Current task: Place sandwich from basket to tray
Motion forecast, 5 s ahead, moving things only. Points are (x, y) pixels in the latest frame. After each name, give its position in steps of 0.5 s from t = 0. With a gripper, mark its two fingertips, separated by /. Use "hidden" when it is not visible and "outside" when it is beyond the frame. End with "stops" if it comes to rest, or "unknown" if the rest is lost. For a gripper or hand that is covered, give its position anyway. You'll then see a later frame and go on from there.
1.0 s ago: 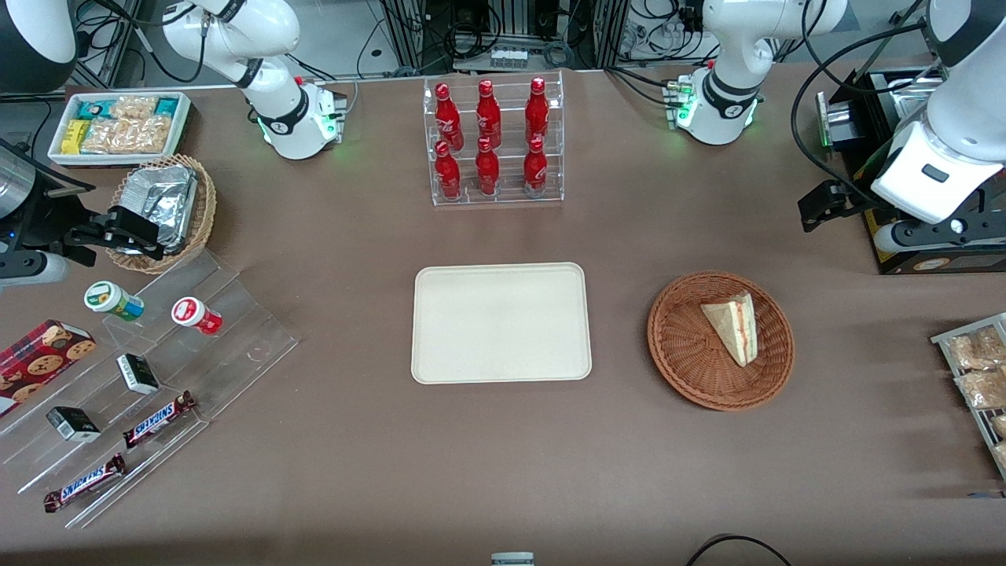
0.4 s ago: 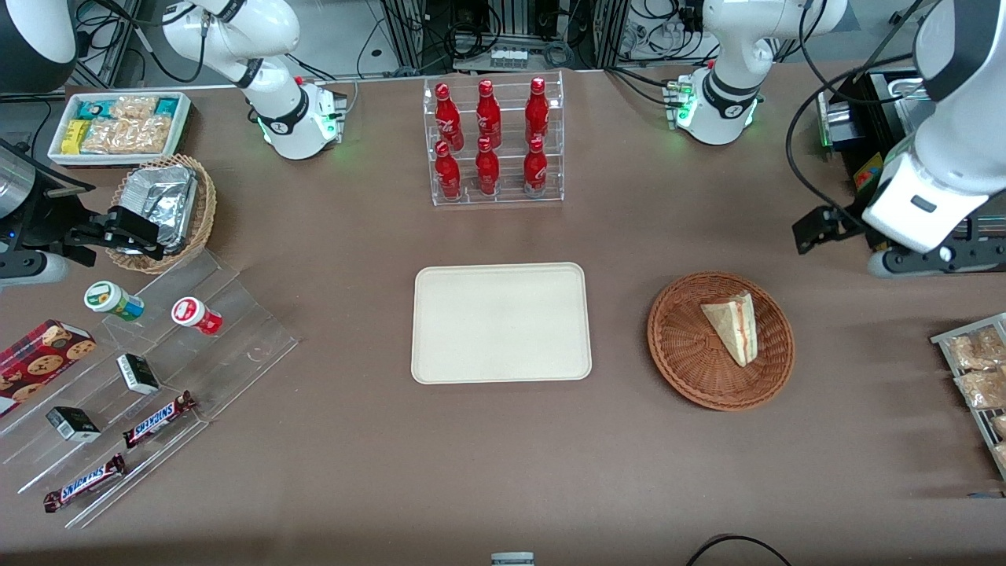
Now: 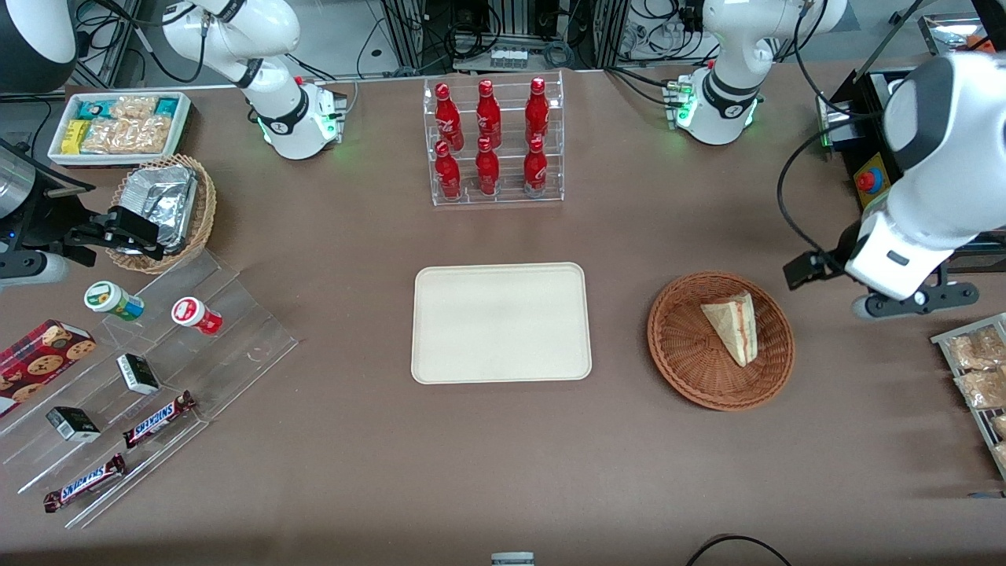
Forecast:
wrapped triangular sandwich: (734, 327) (734, 327) (734, 327) (734, 327) (734, 327) (733, 327) (717, 328) (654, 316) (598, 306) (560, 306) (548, 308)
gripper: (793, 284)/(851, 274) (766, 317)/(814, 302) (745, 314)/(787, 298) (724, 314)/(763, 297) (720, 319)/(749, 306) (730, 314)/(741, 309) (724, 310)/(731, 308) (657, 294)/(665, 293) (597, 276)/(604, 277) (558, 284)/(566, 284) (552, 298)/(559, 298)

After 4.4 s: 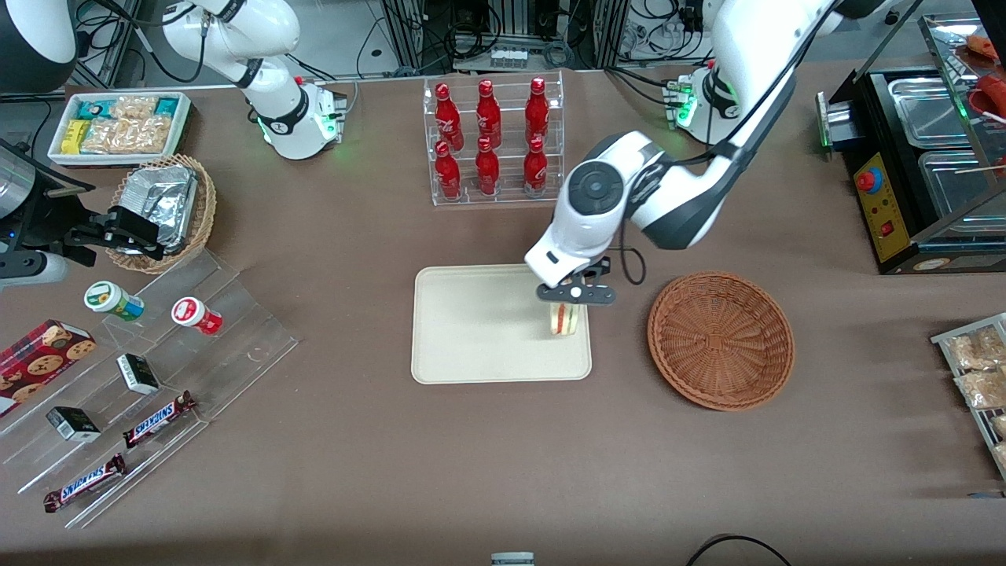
wrapped triangular sandwich: (563, 305) (551, 307) (539, 310) (531, 311) (537, 311) (539, 311) (539, 311) hidden (539, 311) stops
gripper: (563, 280)/(570, 280) (552, 297)/(559, 297) (542, 297)/(549, 297) (536, 293)/(542, 293) (540, 293)/(546, 294) (531, 296)/(554, 297) (527, 305)/(570, 303) (541, 314)/(588, 306) (558, 314)/(611, 302) (617, 292)/(676, 282) (750, 246)/(817, 245)

